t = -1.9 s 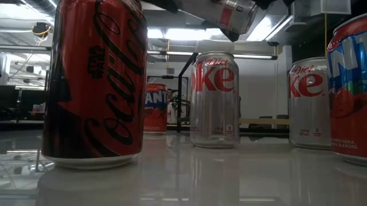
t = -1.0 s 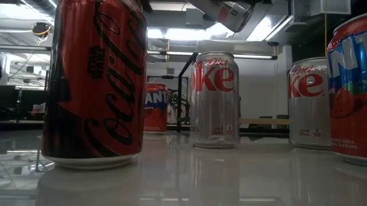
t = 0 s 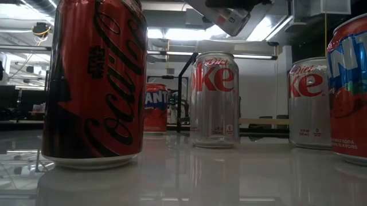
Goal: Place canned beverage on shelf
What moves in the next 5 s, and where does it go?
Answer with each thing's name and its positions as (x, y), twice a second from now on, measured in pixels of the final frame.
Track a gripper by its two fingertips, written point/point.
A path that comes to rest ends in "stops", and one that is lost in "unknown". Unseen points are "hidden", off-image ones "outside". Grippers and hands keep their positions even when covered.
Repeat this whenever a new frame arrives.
silver Diet Coke can: (218, 7) (218, 7) (217, 6) (216, 4) (216, 2) (216, 2) (216, 2) (216, 5) (210, 11) (212, 15) (219, 25)
robot's left gripper: outside outside outside outside outside outside outside outside (194, 1)/outside (203, 3)/outside (207, 21)/(212, 12)
robot's right gripper: (207, 4)/(204, 18) (206, 3)/(204, 17) outside/(202, 12) outside/(202, 11) outside/(202, 11) outside/(202, 11) outside/(202, 12) outside/(203, 16) outside/(230, 6) outside/(235, 2) outside/(239, 9)

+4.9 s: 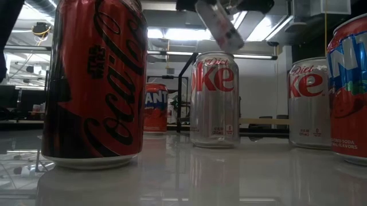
robot's left gripper: (209, 15)/(214, 6) (204, 35)/(208, 28) (203, 53)/(207, 47) (203, 67)/(207, 63) (204, 68)/(207, 65) (205, 71)/(209, 67) (207, 71)/(211, 67) (206, 72)/(211, 68) (206, 72)/(211, 67) (203, 65)/(208, 61) (190, 38)/(191, 30)
robot's right gripper: outside/(238, 8) outside/(241, 15) (248, 8)/(238, 27) (246, 16)/(236, 34) stops

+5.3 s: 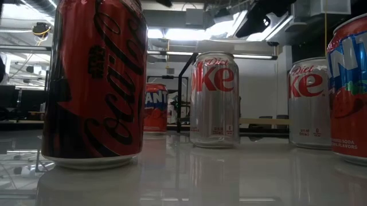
robot's left gripper: (172, 8)/outside (146, 19)/(144, 7) (146, 46)/(144, 37) (148, 46)/(146, 38) (148, 46)/(147, 37) (148, 46)/(147, 37) (148, 46)/(147, 37) (156, 33)/(156, 22) (179, 40)/(183, 32) (189, 53)/(191, 49) (189, 60)/(191, 57)
robot's right gripper: (247, 19)/(237, 36) (234, 47)/(226, 60) (230, 76)/(223, 84) (226, 86)/(219, 90) (218, 90)/(216, 93) (213, 83)/(210, 90) (202, 76)/(201, 82) (221, 62)/(216, 71) (220, 64)/(219, 67) (217, 67)/(218, 68) (212, 66)/(214, 66)

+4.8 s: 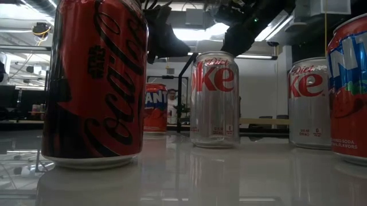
robot's left gripper: (188, 55)/(190, 52) (190, 64)/(192, 61) (188, 64)/(191, 62) (188, 64)/(190, 62) (187, 58)/(189, 55) (165, 37)/(166, 34) (164, 24)/(164, 19) (163, 24)/(164, 20) stops
robot's right gripper: (212, 66)/(214, 66) (212, 66)/(213, 66) (212, 65)/(213, 66) (212, 65)/(213, 66) (225, 55)/(224, 60) (246, 15)/(241, 33) outside/(293, 6) outside outside outside outside

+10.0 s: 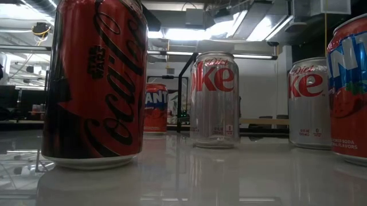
clear plastic bottle: hidden hidden hidden (300, 18) (243, 18) (192, 37) (186, 57) (194, 75) (203, 84) (205, 85) (205, 85)
robot's left gripper: (161, 31)/(161, 27) (161, 31)/(161, 27) (161, 31)/(161, 27) (161, 31)/(161, 27) (158, 35)/(158, 31) (132, 43)/(131, 38) (137, 64)/(137, 60) (153, 95)/(153, 93) (159, 104)/(160, 103) (163, 103)/(164, 101) (163, 103)/(164, 101)
robot's right gripper: outside outside outside outside/(325, 2) outside/(250, 15) (200, 13)/(198, 23) (195, 38)/(191, 45) (206, 59)/(200, 62) (217, 73)/(209, 74) stops

